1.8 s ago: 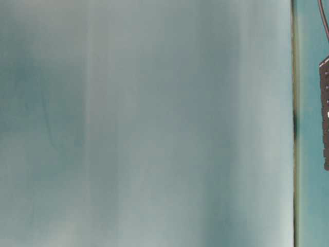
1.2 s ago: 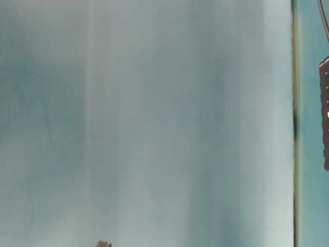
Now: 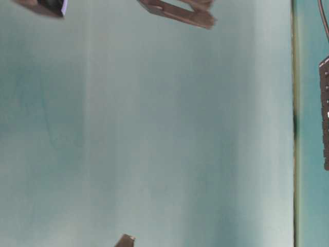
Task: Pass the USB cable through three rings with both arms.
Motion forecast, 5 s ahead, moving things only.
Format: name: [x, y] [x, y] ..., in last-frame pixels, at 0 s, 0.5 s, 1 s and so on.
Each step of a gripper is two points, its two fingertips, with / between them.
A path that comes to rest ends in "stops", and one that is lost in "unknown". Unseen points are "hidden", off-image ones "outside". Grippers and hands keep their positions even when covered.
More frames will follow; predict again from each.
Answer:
right gripper: [214, 23]/[213, 1] [244, 32]/[253, 13] [279, 40]/[293, 21] [324, 37]/[328, 16] outside outside outside outside outside outside outside

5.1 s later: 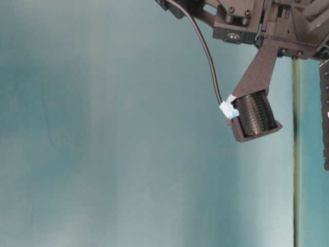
black USB cable: hidden [323, 14] [257, 13] [212, 10] [279, 16] [323, 20] stops
right gripper: outside outside [257, 36]/[259, 31] [220, 1]/[222, 1] outside outside outside outside outside outside outside

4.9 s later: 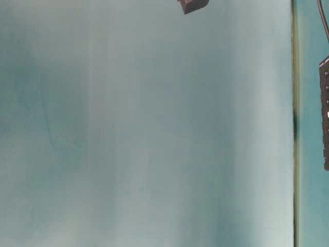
black USB cable: [323, 20] [323, 20] [323, 20] [323, 20] [323, 19] [323, 18] [323, 16] [322, 10] hidden hidden hidden
left gripper: outside outside outside [184, 212]/[187, 215] [225, 145]/[228, 148] [266, 77]/[270, 79] outside outside outside outside outside

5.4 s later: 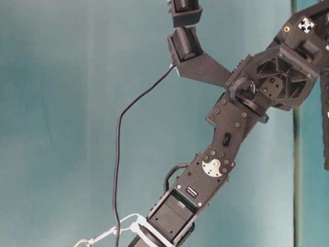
black USB cable: hidden hidden [320, 6] [319, 7] [318, 9] [317, 9] [318, 6] [319, 7] [320, 8] [322, 20] hidden
left gripper: outside outside outside outside outside [307, 38]/[313, 41] [308, 38]/[313, 41] [310, 43]/[315, 46] [314, 44]/[321, 48] [274, 94]/[279, 98] [262, 143]/[273, 149]
right gripper: outside outside outside outside outside [300, 25]/[322, 15] [310, 29]/[321, 23] [313, 32]/[319, 27] [316, 36]/[321, 31] [327, 35]/[328, 31] outside

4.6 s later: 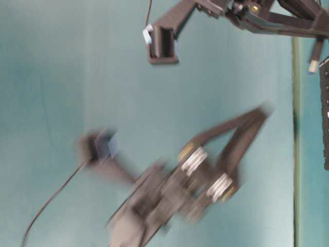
left gripper: [264, 106]/[269, 110] [261, 152]/[274, 158] [260, 180]/[276, 189] [260, 180]/[277, 189] [268, 177]/[286, 185] [300, 164]/[312, 172] outside outside outside outside outside

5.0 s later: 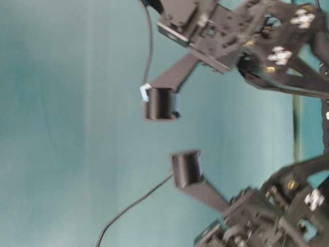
black USB cable: [323, 21] [323, 41] [326, 137] [326, 138] [327, 139] [326, 141] [325, 119] [324, 58] [323, 21] stops
left gripper: outside [327, 169]/[328, 173] [316, 180]/[323, 185] [315, 182]/[322, 186] [314, 183]/[321, 188] [312, 183]/[320, 188] [301, 184]/[316, 189] outside outside outside outside
right gripper: outside [327, 120]/[328, 115] [318, 155]/[322, 151] [323, 161]/[325, 157] [327, 167]/[328, 162] [324, 175]/[327, 170] [322, 180]/[326, 174] outside outside outside outside

